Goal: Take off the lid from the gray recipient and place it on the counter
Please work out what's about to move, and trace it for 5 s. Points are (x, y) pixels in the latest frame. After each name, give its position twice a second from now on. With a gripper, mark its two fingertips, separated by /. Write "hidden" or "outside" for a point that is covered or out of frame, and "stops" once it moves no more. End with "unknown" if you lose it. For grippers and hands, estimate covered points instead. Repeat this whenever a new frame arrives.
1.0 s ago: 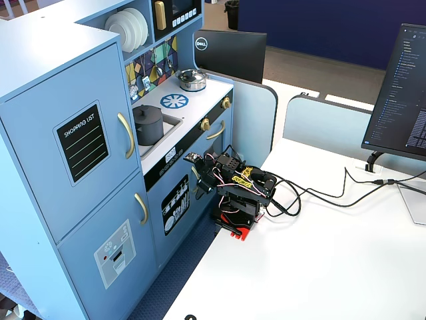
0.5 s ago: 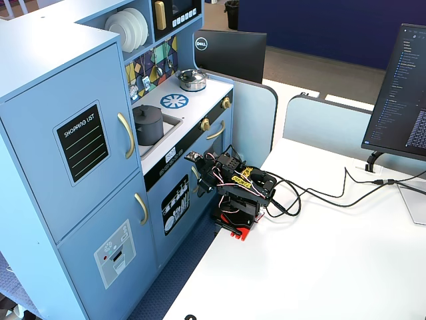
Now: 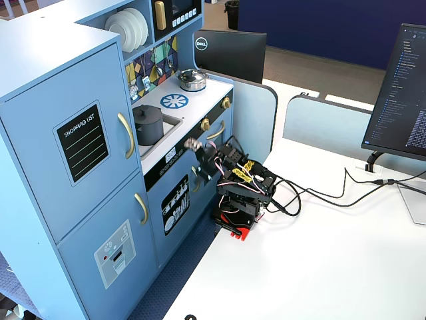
gray pot lid: (144, 115) (144, 115) (144, 115) (144, 115) (144, 115) (144, 115) (145, 111) (151, 96) (177, 98) (187, 104) (186, 108)
black robot gripper: (196, 185)/(198, 183) (163, 125)/(169, 120) (152, 121)/(161, 114) (143, 118)/(153, 109) (138, 116)/(147, 108) (138, 113)/(142, 110) (138, 111)/(142, 107) (144, 94)/(148, 92) (172, 95)/(176, 93) (182, 101)/(186, 99) (181, 105)/(185, 103)

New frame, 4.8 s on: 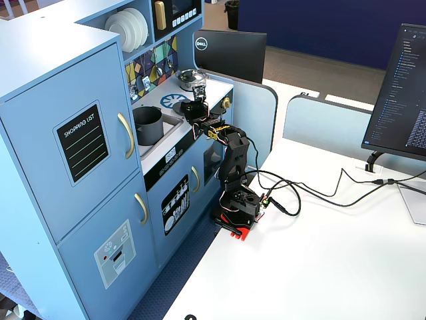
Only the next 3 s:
black robot gripper: (181, 105)/(185, 103) (180, 105)/(184, 103) (170, 108)/(188, 101) (174, 104)/(192, 98) (174, 95)/(188, 91) (186, 147)/(194, 144) (198, 199)/(200, 198)

